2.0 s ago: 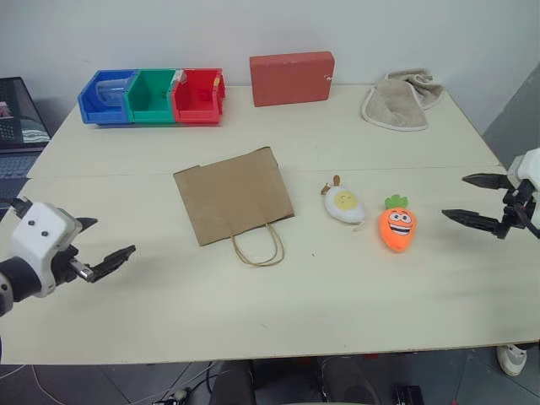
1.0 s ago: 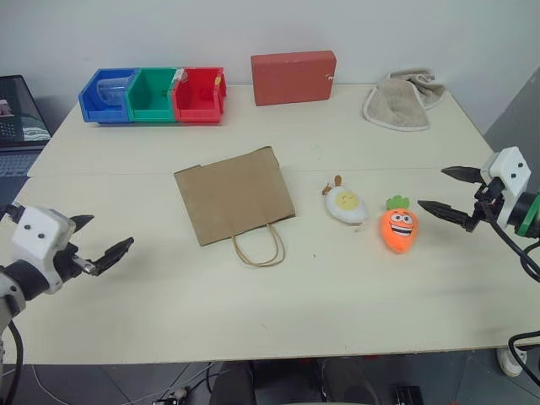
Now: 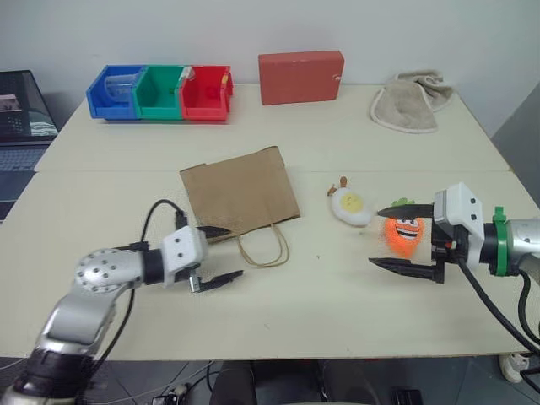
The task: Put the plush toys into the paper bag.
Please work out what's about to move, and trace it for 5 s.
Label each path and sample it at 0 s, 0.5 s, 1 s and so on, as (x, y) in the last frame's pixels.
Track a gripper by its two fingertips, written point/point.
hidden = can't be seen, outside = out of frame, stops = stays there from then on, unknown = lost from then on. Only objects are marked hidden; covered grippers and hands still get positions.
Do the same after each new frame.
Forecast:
brown paper bag: (237, 197) (237, 197) (242, 194) (250, 194) (252, 193) (250, 189) (246, 186) (247, 182) (255, 186) stops
left gripper: (232, 231)/(244, 272) (257, 238)/(261, 264) (264, 234)/(266, 242) (272, 215)/(273, 220) (272, 191)/(273, 194) (267, 160)/(267, 163) (260, 137)/(261, 140) (270, 159)/(271, 162) (278, 180)/(279, 184) stops
right gripper: (376, 213)/(368, 259) (370, 224)/(362, 271) (351, 223)/(341, 269) (292, 224)/(289, 236) (272, 216)/(271, 220) (269, 213)/(267, 216) (268, 212)/(266, 215) (280, 194)/(268, 210) (344, 198)/(329, 230) (356, 200)/(346, 224) (353, 212)/(351, 219)

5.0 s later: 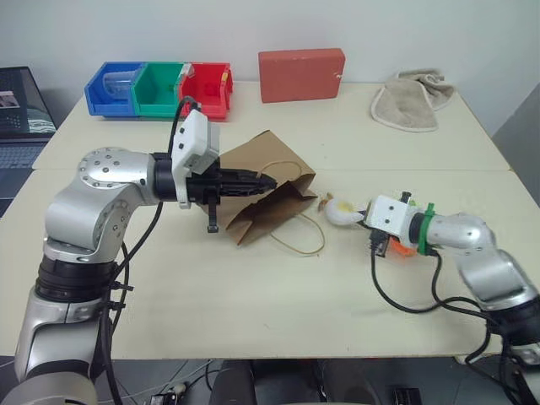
fried egg plush toy: (342, 211) (292, 210) (276, 206) (268, 206) (263, 205) (259, 201) (258, 200) stops
orange carrot plush toy: (403, 228) (403, 228) (403, 228) (403, 228) (406, 228) (404, 222) (355, 207) (286, 187) (274, 171) (271, 170) (269, 169)
left gripper: (276, 181)/(277, 185) (281, 186)/(282, 189) (283, 183)/(284, 186) (286, 180)/(287, 183) (284, 170)/(285, 173) (275, 161)/(276, 165) (271, 155)/(272, 158) (268, 150)/(269, 153) (269, 151)/(270, 154) (270, 143)/(271, 146) (268, 139)/(268, 142)
right gripper: (353, 212)/(351, 219) (302, 208)/(300, 216) (301, 202)/(297, 222) (317, 200)/(309, 235) (391, 215)/(379, 253) (415, 220)/(408, 238) (368, 207)/(366, 216) (299, 183)/(295, 198) (286, 160)/(276, 188) (319, 177)/(307, 209) (324, 212)/(314, 226)

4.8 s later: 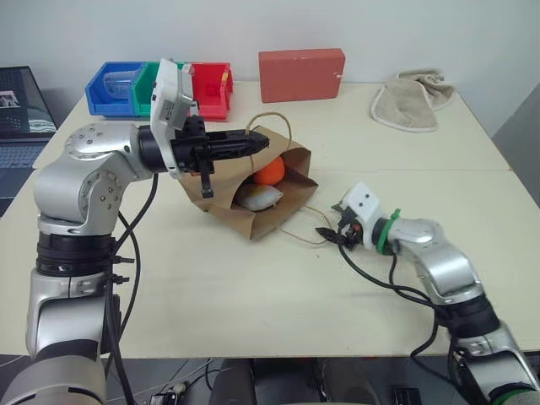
brown paper bag: (253, 182) (253, 181) (282, 184) (296, 186) (298, 186) (302, 186) (307, 186) (313, 189) (331, 204) (332, 214) (329, 213)
fried egg plush toy: (256, 197) (256, 196) (276, 191) (285, 189) (286, 190) hidden hidden hidden hidden hidden hidden
orange carrot plush toy: (269, 169) (270, 169) (294, 173) (307, 175) (308, 175) (310, 175) (313, 175) hidden hidden hidden hidden
left gripper: (268, 139)/(269, 143) (267, 138)/(267, 141) (271, 113)/(271, 117) (251, 115)/(261, 130) (232, 161)/(247, 192) (254, 174)/(274, 205) (277, 185)/(294, 204) (289, 186)/(296, 192) (299, 191)/(301, 194) (299, 204)/(302, 210) (228, 189)/(238, 227)
right gripper: (331, 207)/(315, 229) (314, 219)/(312, 222) (333, 168)/(332, 171) (357, 131)/(343, 141) (394, 149)/(379, 185) (379, 172)/(371, 220) (370, 179)/(362, 232) (370, 178)/(357, 228) (413, 187)/(394, 240) (425, 192)/(402, 243) (436, 178)/(420, 231)

